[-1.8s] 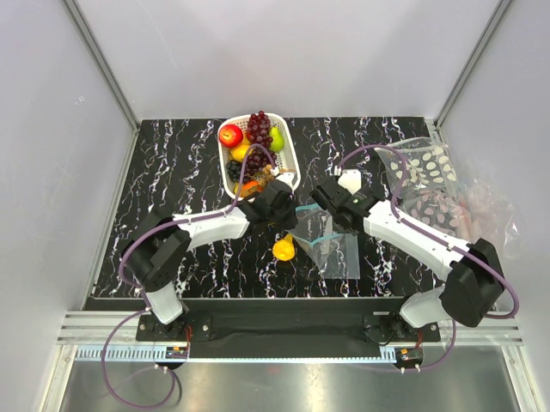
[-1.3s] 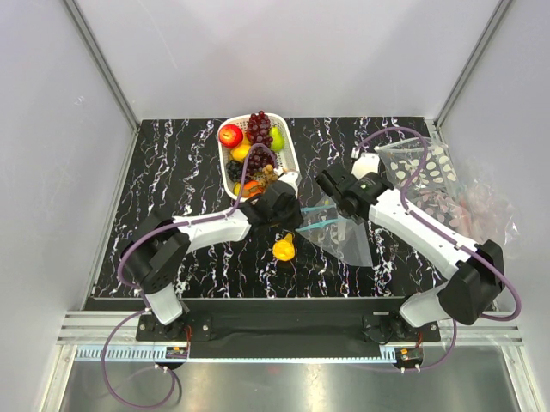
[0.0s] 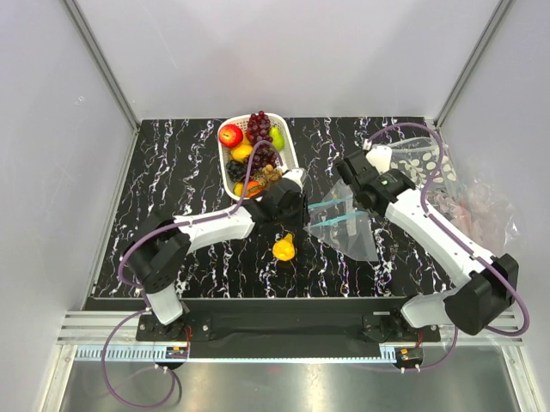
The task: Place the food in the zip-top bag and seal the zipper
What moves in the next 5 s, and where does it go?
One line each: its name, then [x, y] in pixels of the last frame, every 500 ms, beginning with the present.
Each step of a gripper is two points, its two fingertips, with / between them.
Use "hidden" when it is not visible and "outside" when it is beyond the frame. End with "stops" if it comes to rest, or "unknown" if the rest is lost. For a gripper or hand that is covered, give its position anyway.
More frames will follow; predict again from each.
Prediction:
clear zip-top bag with blue zipper: [344, 221] [338, 231] [339, 234] [341, 234] [342, 234] [343, 235] [344, 235] [346, 237] [348, 237] [348, 236] [344, 235]
yellow pear: [284, 249] [284, 249] [284, 249] [284, 249] [284, 249] [283, 246] [285, 235] [304, 221] [326, 230] [347, 238] [358, 237]
robot's left gripper: [302, 217]/[308, 218] [291, 223]/[305, 225] [283, 216]/[305, 219] [267, 222]/[292, 226] [266, 240]/[293, 245] [276, 246]/[290, 249] [273, 233]/[288, 236] [295, 222]/[309, 224] [323, 232]/[337, 235] [312, 229]/[338, 237] [258, 194]/[287, 196]
robot's right gripper: [371, 202]/[371, 202] [349, 211]/[349, 211] [348, 211]/[348, 211] [348, 211]/[348, 211] [349, 211]/[349, 211] [350, 212]/[350, 212] [350, 212]/[350, 212] [347, 213]/[347, 213] [347, 213]/[347, 213] stops

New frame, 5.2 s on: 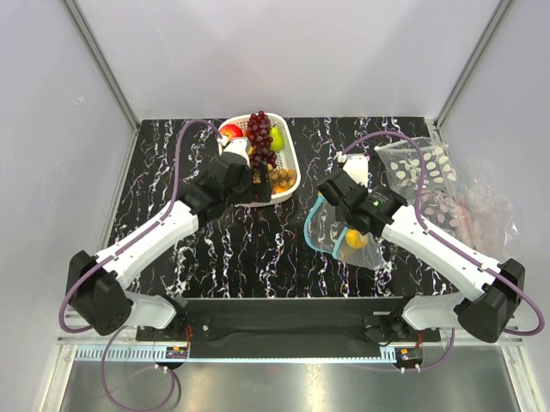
red apple: [230, 136] [230, 136] [232, 136] [231, 136] [231, 136] [241, 146] [258, 165] [286, 193] [321, 229] [334, 244] [336, 244]
robot's left gripper: [241, 189]/[270, 189] [217, 158]/[243, 153] [222, 154]/[248, 149] [212, 141]/[237, 136] [220, 142]/[242, 137] [224, 143]/[245, 141] [220, 145]/[243, 141] [272, 196]/[292, 201] [309, 231]/[328, 240] [310, 228]/[334, 239] [256, 181]/[283, 184]

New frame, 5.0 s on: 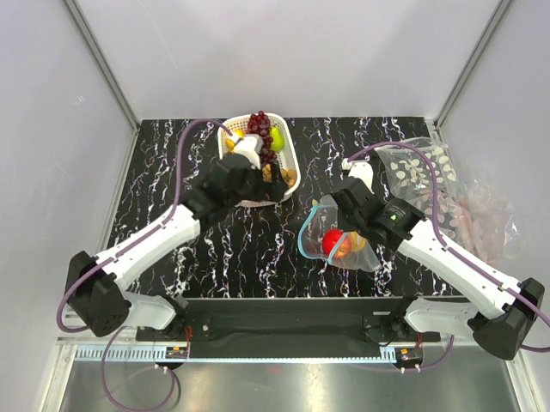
clear zip-top bag with blue zipper: [337, 236] [337, 236] [337, 237] [337, 237] [337, 237] [337, 237] [337, 237] [337, 237] [339, 241] [344, 246] [344, 245]
yellow pear: [355, 240] [355, 240] [354, 241] [354, 241] [355, 241] [355, 241] [355, 241] [353, 242] [356, 245] [367, 254] [369, 257]
red apple: [336, 244] [336, 245] [336, 245] [336, 245] [337, 245] [338, 245] [338, 246] [338, 247] [339, 252] [345, 260] [345, 258]
bunch of dark red grapes: [260, 130] [260, 130] [260, 134] [258, 139] [255, 145] [260, 171] [296, 236] [312, 240] [326, 236] stops
green pear: [276, 140] [276, 140] [276, 140] [275, 144] [276, 150] [277, 152] stops
robot's left gripper: [261, 184]/[288, 187] [239, 154]/[267, 154] [251, 162]/[265, 163] [250, 149]/[257, 149] [248, 132]/[255, 132] [262, 159]/[268, 160] [299, 228]/[304, 231] [313, 231]/[319, 234] [333, 225]/[339, 228] [325, 228]/[348, 236] [316, 216]/[343, 225]

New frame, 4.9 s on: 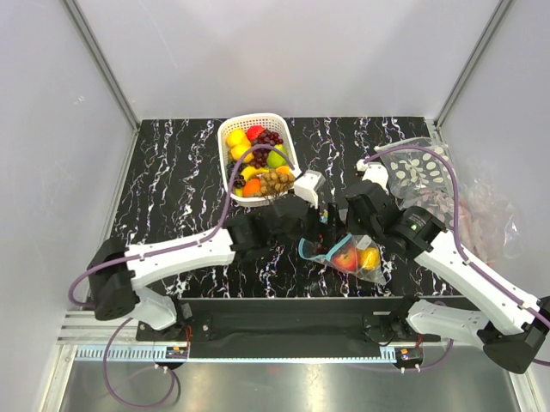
green pear: [277, 156] [277, 156] [277, 156] [277, 156] [277, 156] [276, 157] [281, 160] [296, 174] [313, 199] [321, 222] [331, 239]
robot's left gripper: [319, 218]/[346, 227] [246, 165]/[274, 163] [220, 128]/[247, 125] [248, 140]/[267, 142] [271, 136]/[290, 141] [274, 148]/[283, 150] [269, 143]/[277, 145] [272, 144]/[281, 145] [298, 191]/[306, 194] [312, 224]/[319, 228] [321, 230]/[328, 234]

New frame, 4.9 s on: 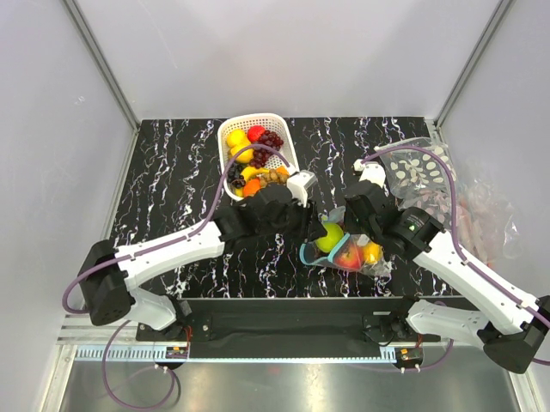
clear zip-top bag with blue zipper: [346, 245] [348, 245] [350, 245] [350, 245] [348, 244] [348, 244] [334, 241] [319, 238] [312, 237] [309, 237] [306, 237]
yellow pear: [370, 252] [371, 247] [372, 241] [374, 244] [376, 246] [376, 246] [353, 254] [328, 262] [318, 261] [315, 263] [313, 264]
red apple: [348, 257] [357, 255] [366, 249] [358, 252] [358, 254] [358, 254] [335, 255] [310, 256] [301, 255] [298, 256] [295, 256]
bunch of dark red grapes: [328, 241] [333, 247] [337, 249] [333, 244] [332, 242] [332, 242] [325, 237] [317, 231] [312, 230] [308, 232] [305, 233]
green pear: [328, 237] [349, 252] [357, 253] [352, 255] [349, 255] [349, 255] [337, 250] [325, 246] [318, 246] [315, 247] [313, 246]
robot's left gripper: [318, 228]/[326, 232] [340, 244]/[348, 248] [341, 246]/[353, 253] [324, 236]/[347, 249] [299, 231]/[317, 239] [304, 247]/[314, 251] [312, 245]/[312, 245] [301, 214]/[301, 214] [300, 225]/[300, 225] [294, 228]/[294, 228] [291, 221]/[291, 221]
robot's right gripper: [347, 216]/[347, 216] [344, 218]/[344, 218] [348, 221]/[348, 221] [347, 220]/[347, 220] [347, 220]/[347, 220] [347, 220]/[347, 220] [341, 221]/[341, 221] [337, 215]/[337, 215] [325, 218]/[325, 218] [310, 219]/[324, 219] [304, 244]/[328, 235]

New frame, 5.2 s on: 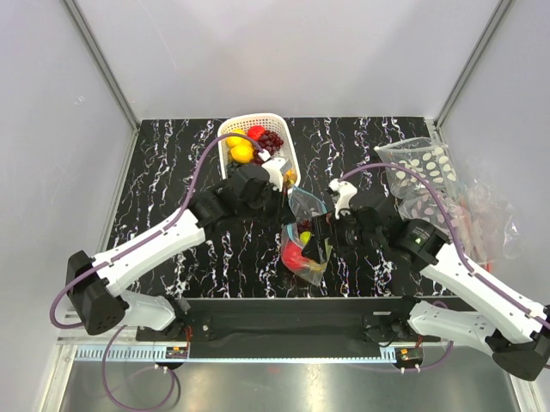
clear zip-top bag with blue zipper: [306, 237] [305, 236] [308, 238] [319, 253] [323, 257] [323, 257] [323, 257] [325, 257] [325, 257] [324, 251] [320, 231]
yellow pear: [313, 264] [311, 262] [313, 265] [323, 283] [326, 288] [325, 288] [324, 288] [327, 288] [328, 288] [331, 278] [333, 249]
red apple: [295, 255] [292, 252] [294, 252] [304, 269] [308, 274] [307, 273] [307, 271] [308, 273] [309, 273] [312, 269] [315, 252]
bunch of dark red grapes: [305, 233] [303, 233] [305, 236] [319, 253] [321, 257] [321, 257] [322, 257] [322, 257] [323, 258] [320, 252] [311, 233]
green pear: [313, 245] [313, 244] [315, 245] [326, 261] [329, 267] [329, 267] [329, 266] [330, 267] [331, 267] [333, 258] [333, 233]
robot's left gripper: [295, 219]/[295, 219] [298, 214]/[299, 214] [282, 202]/[306, 208] [268, 180]/[288, 189] [299, 177]/[307, 196] [321, 199]/[316, 221] [331, 206]/[326, 228] [327, 197]/[320, 219] [334, 214]/[331, 220] [318, 215]/[318, 215] [295, 202]/[295, 202]
robot's right gripper: [303, 252]/[327, 241] [300, 257]/[323, 242] [318, 242]/[318, 242] [332, 255]/[332, 255] [335, 257]/[335, 257] [337, 257]/[337, 257] [338, 258]/[338, 258] [338, 258]/[338, 258] [338, 258]/[338, 258] [342, 252]/[342, 252] [341, 234]/[357, 229]

